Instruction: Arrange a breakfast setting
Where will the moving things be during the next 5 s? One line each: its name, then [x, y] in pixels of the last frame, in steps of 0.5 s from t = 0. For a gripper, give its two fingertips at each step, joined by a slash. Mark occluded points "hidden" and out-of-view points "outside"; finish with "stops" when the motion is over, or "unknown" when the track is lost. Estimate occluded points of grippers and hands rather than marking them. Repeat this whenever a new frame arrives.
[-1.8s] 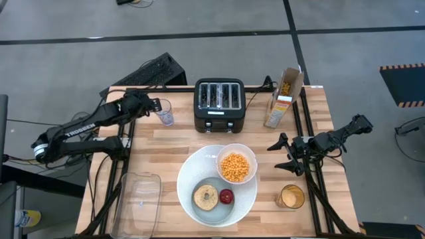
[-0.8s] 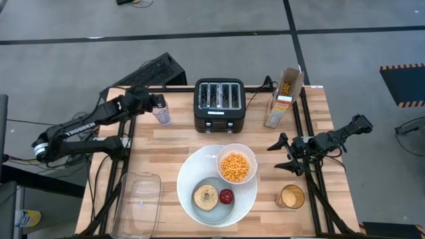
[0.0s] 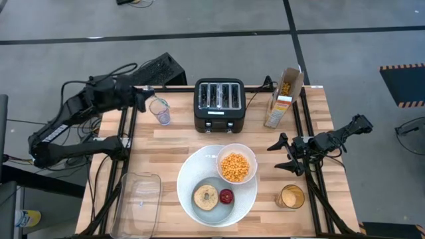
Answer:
spoon with blue and white handle: [156, 98] [168, 117] [181, 134] [190, 139] [193, 152] [196, 164] [199, 171] [199, 172] [199, 172] [200, 172] [199, 169]
red apple: [226, 197] [226, 197] [226, 197] [226, 197] [226, 197] [226, 197] [226, 197] [226, 197] [223, 194] [217, 189] [222, 188]
robot's left gripper: [153, 91]/[153, 91] [165, 116]/[165, 116] [177, 138]/[177, 138] [186, 151]/[186, 151] [189, 168]/[189, 169] [191, 181]/[191, 181] [193, 189]/[193, 189] [192, 189]/[191, 189] [194, 186]/[194, 186] [194, 187]/[192, 189] [193, 186]/[191, 189]

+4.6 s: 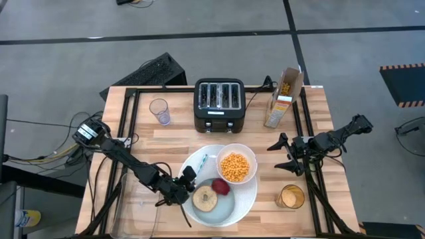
robot's left gripper: [194, 186]/[192, 188] [193, 187]/[191, 189] [189, 184]/[187, 187] [167, 176]/[165, 179] [153, 174]/[150, 177] [156, 178]/[154, 181] [160, 176]/[157, 180] [160, 175]/[158, 179] [158, 173]/[156, 176] [160, 165]/[158, 169] [164, 155]/[162, 159]
robot's right gripper: [275, 166]/[268, 150] [275, 166]/[268, 150] [275, 165]/[268, 150] [275, 165]/[268, 150] [275, 166]/[268, 150] [275, 165]/[268, 150] [275, 166]/[268, 150] [275, 165]/[268, 150] [275, 165]/[268, 150] [273, 162]/[267, 146] [267, 146]/[266, 132]

